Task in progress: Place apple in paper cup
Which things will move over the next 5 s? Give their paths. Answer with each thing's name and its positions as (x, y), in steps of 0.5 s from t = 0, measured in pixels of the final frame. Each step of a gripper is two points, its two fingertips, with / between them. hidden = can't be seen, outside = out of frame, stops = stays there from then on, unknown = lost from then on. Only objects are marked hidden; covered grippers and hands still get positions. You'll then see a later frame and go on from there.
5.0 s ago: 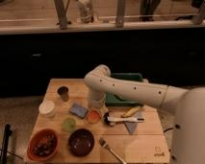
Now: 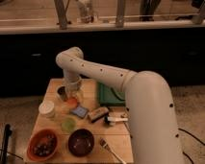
red apple: (72, 102) (71, 101) (70, 99) (69, 98) (68, 96) (67, 95) (66, 95) (66, 95) (60, 93) (57, 94) (53, 95)
robot's right gripper: (74, 101)/(73, 101) (73, 100)/(71, 99) (72, 98)/(71, 98) (71, 97)/(70, 96) (70, 96)/(69, 95) (69, 94)/(68, 94) (69, 94)/(68, 93) (69, 93)/(67, 92) (62, 93)/(61, 92) (58, 93)/(57, 93) (54, 95)/(53, 94)

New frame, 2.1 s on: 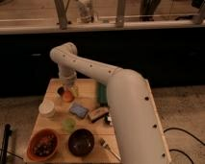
red apple: (68, 96) (67, 95) (66, 95) (66, 94) (60, 94) (56, 94) (53, 96) (50, 98) (47, 99) stops
robot's right gripper: (70, 95)/(69, 95) (69, 94)/(68, 93) (69, 94)/(68, 93) (68, 93)/(67, 92) (61, 93)/(59, 92) (58, 94)/(56, 93) (53, 95)/(52, 95) (50, 97)/(48, 96) (47, 98)/(45, 97) (46, 99)/(44, 98) (45, 99)/(43, 98)

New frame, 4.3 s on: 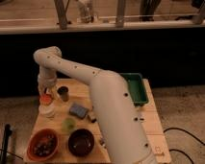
red apple: (46, 100) (46, 100) (46, 100) (45, 100) (47, 106) stops
robot's right gripper: (46, 98)/(44, 98) (45, 99)/(44, 98) (50, 100)/(39, 97) (56, 101)/(33, 95) (56, 101)/(33, 95) (55, 100)/(33, 94) (56, 100)/(34, 94) stops

